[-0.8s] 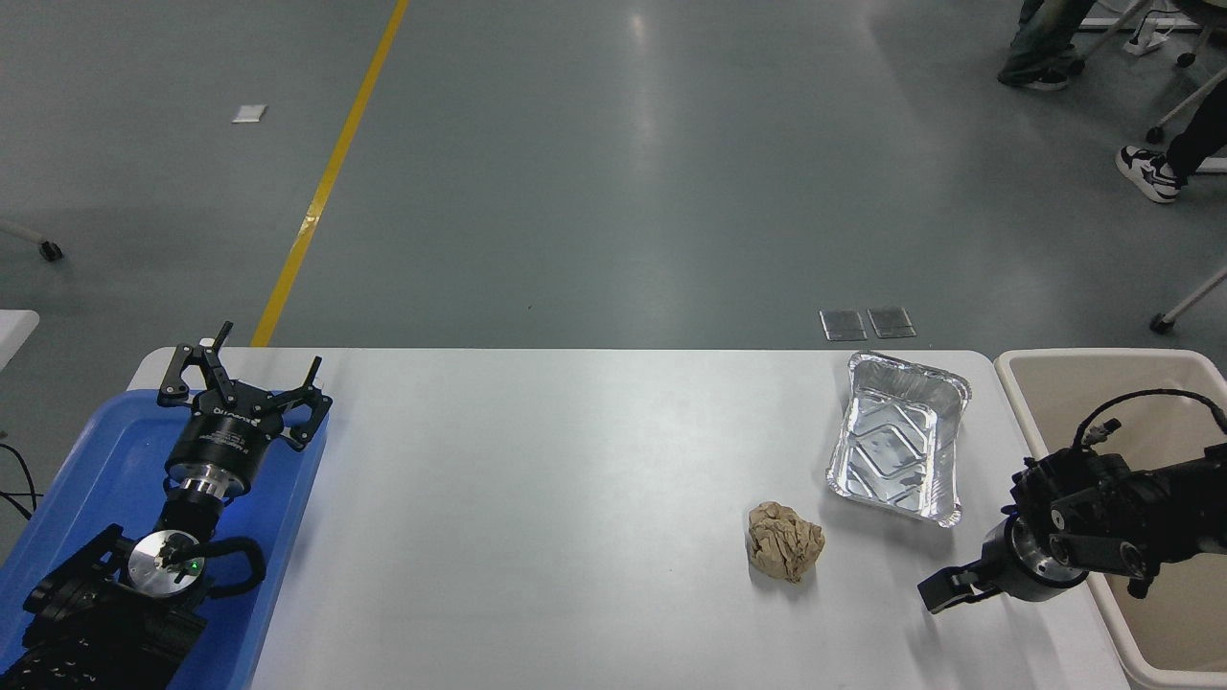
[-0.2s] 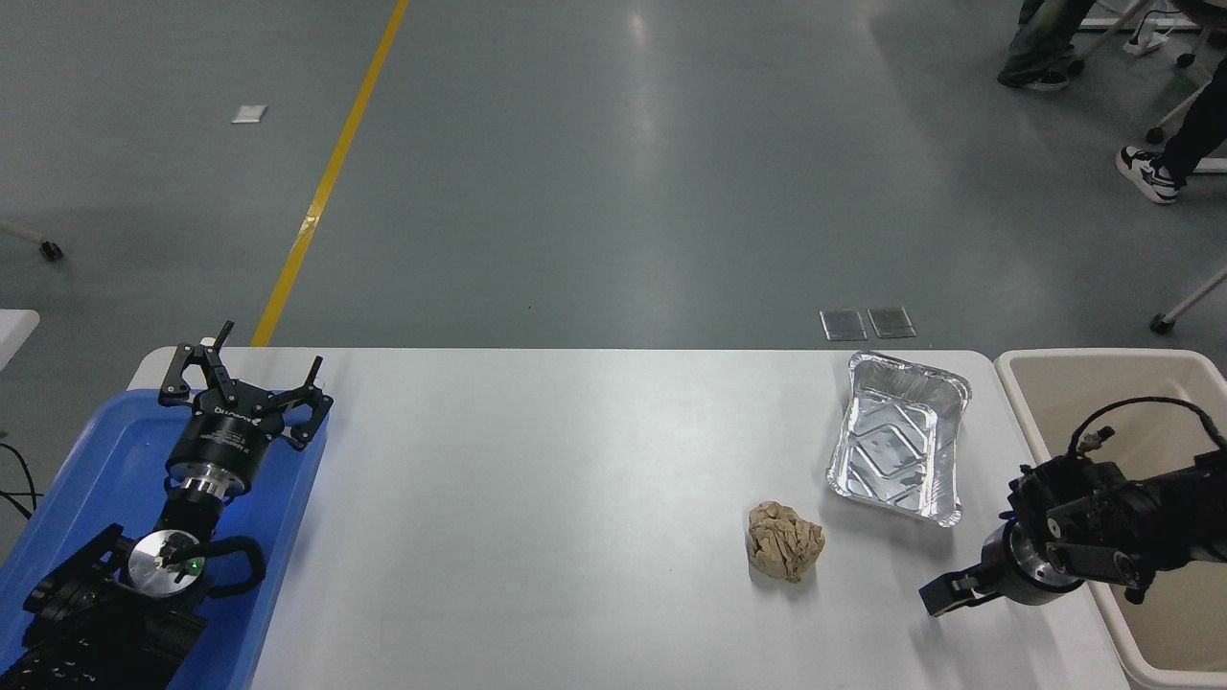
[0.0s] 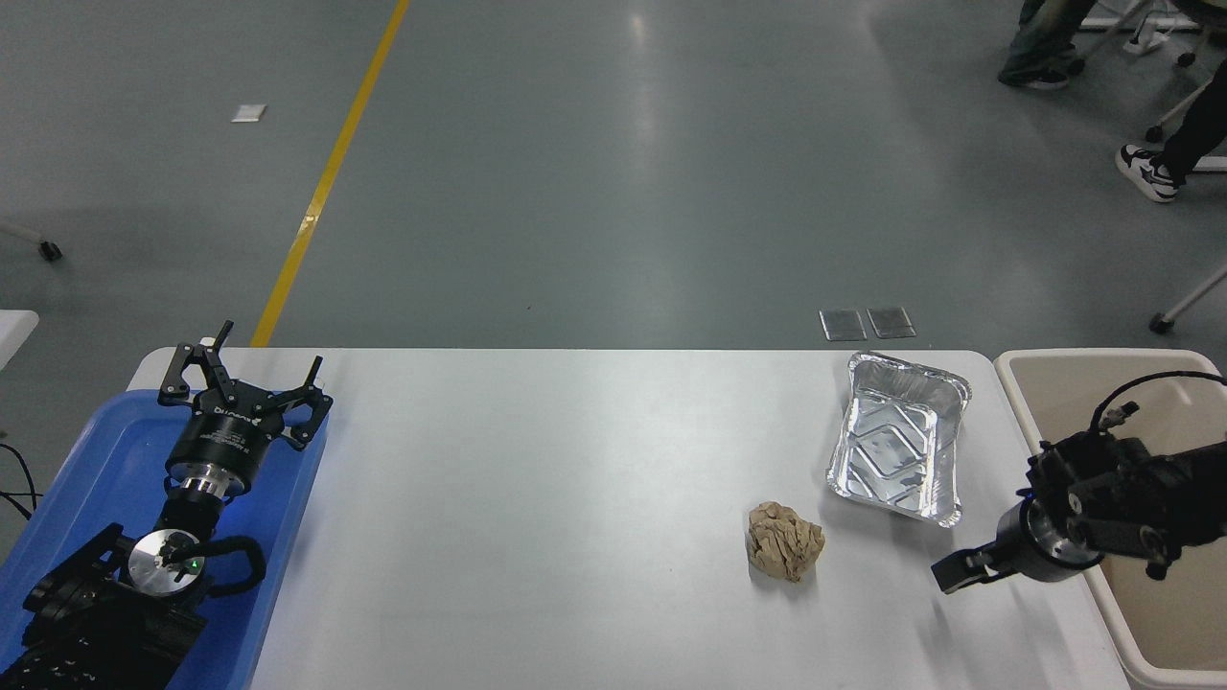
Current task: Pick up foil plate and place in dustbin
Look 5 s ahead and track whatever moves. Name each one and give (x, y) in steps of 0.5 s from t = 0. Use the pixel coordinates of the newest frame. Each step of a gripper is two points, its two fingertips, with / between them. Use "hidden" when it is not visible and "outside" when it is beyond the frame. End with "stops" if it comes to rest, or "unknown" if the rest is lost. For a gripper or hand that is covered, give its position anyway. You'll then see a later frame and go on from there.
aluminium foil tray: (899, 439) (899, 439) (899, 439) (899, 439) (899, 439) (899, 439) (899, 439) (892, 438) (922, 372) (990, 258) (1119, 236)
robot's right gripper: (955, 575)/(1029, 560) (985, 465)/(1071, 470) (960, 363)/(1052, 382) (991, 283)/(1088, 292) (981, 360)/(1064, 364) (927, 430)/(999, 444) (938, 452)/(964, 460) (943, 457)/(943, 457) (975, 387)/(975, 387) (1071, 250)/(1071, 250) outside

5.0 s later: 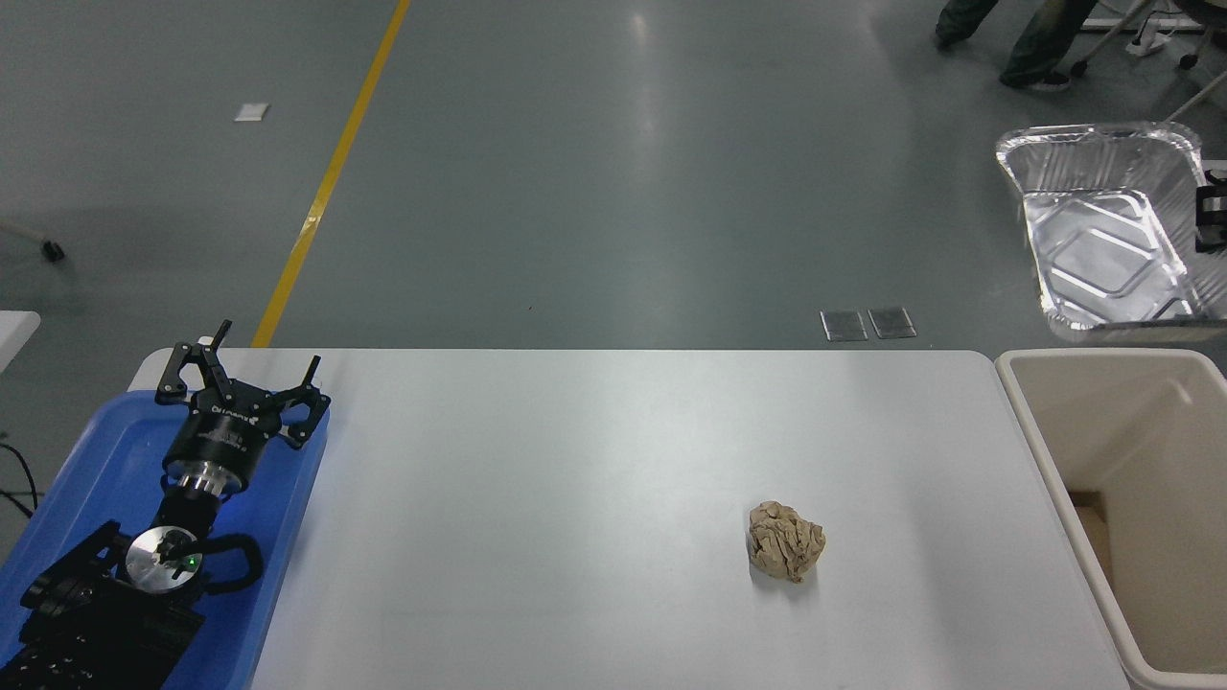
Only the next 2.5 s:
aluminium foil tray: (1118, 234) (1178, 330) (1220, 422) (1184, 495) hidden hidden
robot's right gripper: outside outside outside outside (1216, 476)/outside (1124, 375)/(1222, 395)

